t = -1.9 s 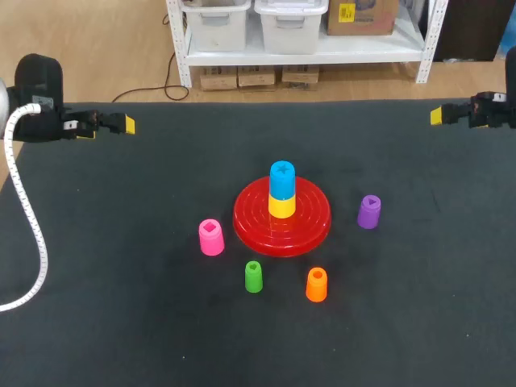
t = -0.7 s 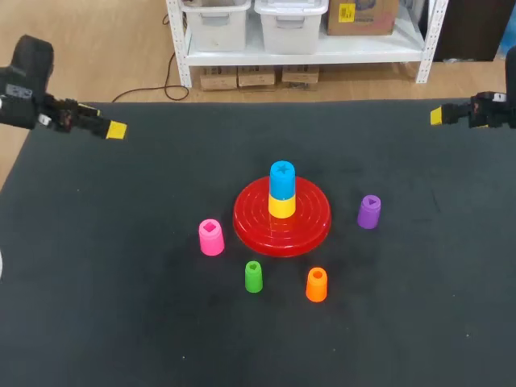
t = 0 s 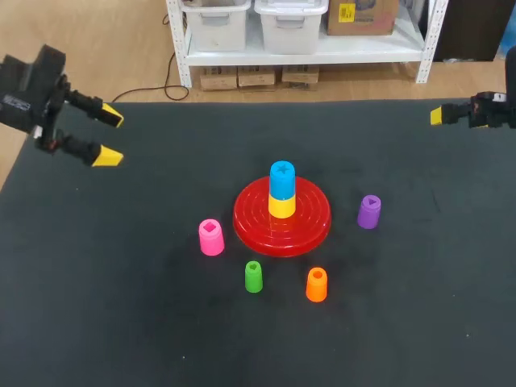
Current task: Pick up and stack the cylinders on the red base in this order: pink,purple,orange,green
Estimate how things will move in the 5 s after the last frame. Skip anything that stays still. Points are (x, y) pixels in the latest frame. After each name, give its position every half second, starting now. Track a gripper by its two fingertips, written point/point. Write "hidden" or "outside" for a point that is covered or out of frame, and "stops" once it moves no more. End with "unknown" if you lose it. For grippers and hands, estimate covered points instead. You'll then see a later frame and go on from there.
robot's left gripper: (119, 123)/(118, 157) (145, 132)/(128, 178) (138, 127)/(120, 170) (138, 124)/(122, 167) (140, 126)/(126, 170) stops
robot's right gripper: (433, 120)/(469, 123) (433, 120)/(469, 123) (433, 120)/(469, 123) (434, 120)/(469, 123) (434, 120)/(469, 123) (424, 109)/(459, 102) (364, 124)/(393, 94) (356, 119)/(369, 76) (287, 144)/(281, 94) (245, 188)/(233, 142) (230, 222)/(217, 177)

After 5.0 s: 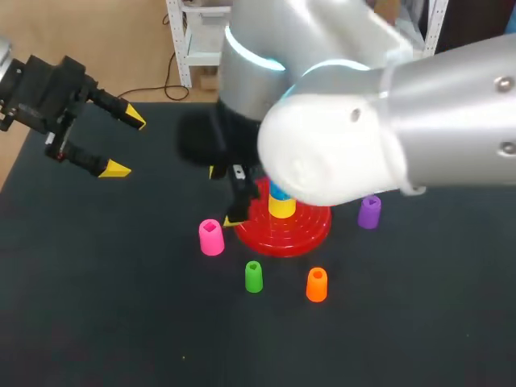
pink cylinder: (211, 237) (211, 237) (211, 237) (211, 237) (211, 237) (212, 238) (214, 227) (221, 196) (241, 150) (265, 130) (281, 149)
robot's right gripper: (230, 222)/(217, 177) (223, 235)/(211, 193) (219, 243)/(206, 201) (220, 251)/(206, 209) (218, 253)/(205, 213) (215, 250)/(204, 218) (213, 243)/(207, 227) (215, 207)/(211, 190) (240, 140)/(234, 124) (264, 128)/(261, 113) (283, 148)/(281, 133)

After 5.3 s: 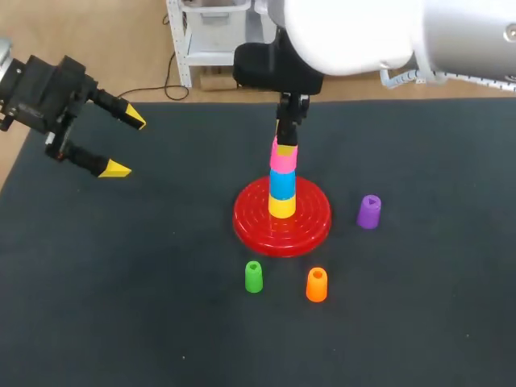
pink cylinder: (284, 154) (281, 154) (282, 158) stops
robot's right gripper: (284, 152)/(283, 137) (281, 153)/(281, 138) (282, 157)/(282, 143) (283, 159)/(283, 145) (283, 160)/(283, 146) (284, 162)/(284, 147) (283, 163)/(284, 149) (283, 165)/(284, 150) (278, 167)/(279, 134) (310, 147)/(312, 109) (353, 185)/(361, 148)

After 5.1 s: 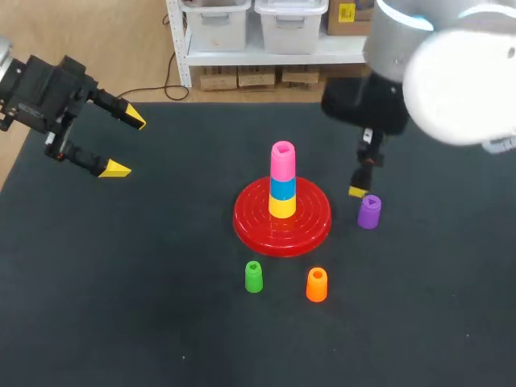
purple cylinder: (369, 212) (369, 212) (369, 212) (369, 212) (370, 212) (368, 202) (361, 180) (333, 136) (308, 116) (293, 129) (287, 134)
robot's right gripper: (358, 193)/(366, 156) (368, 212)/(380, 177) (367, 222)/(380, 189) (363, 220)/(378, 188) (365, 221)/(379, 191) (369, 213)/(374, 201) (361, 182)/(365, 169) (338, 117)/(339, 100) (309, 120)/(307, 103) (292, 132)/(291, 116) (290, 138)/(288, 122)

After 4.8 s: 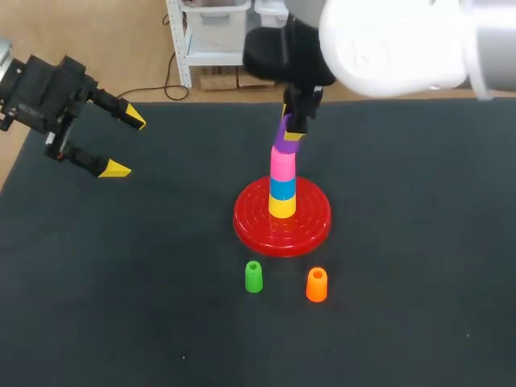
purple cylinder: (288, 133) (285, 136) (286, 139) stops
robot's right gripper: (291, 136)/(289, 121) (288, 139)/(285, 123) (288, 142)/(285, 127) (287, 147)/(285, 132) (283, 150)/(281, 135) (283, 151)/(281, 134) (284, 151)/(281, 111) (322, 168)/(310, 124) (344, 211)/(330, 163) (336, 255)/(323, 207) (328, 277)/(317, 227)

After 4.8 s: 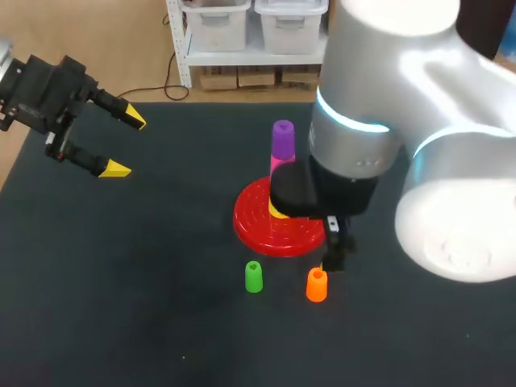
orange cylinder: (317, 285) (317, 285) (317, 285) (317, 285) (315, 278) (311, 262) (306, 247) (313, 166) (308, 122) (294, 113) (285, 109)
robot's right gripper: (327, 267)/(316, 218) (328, 283)/(318, 235) (325, 295)/(315, 248) (323, 301)/(313, 255) (323, 300)/(314, 259) (317, 291)/(314, 276) (310, 264)/(307, 248) (313, 169)/(310, 153) (314, 111)/(310, 94) (294, 111)/(289, 96) (285, 112)/(281, 98)

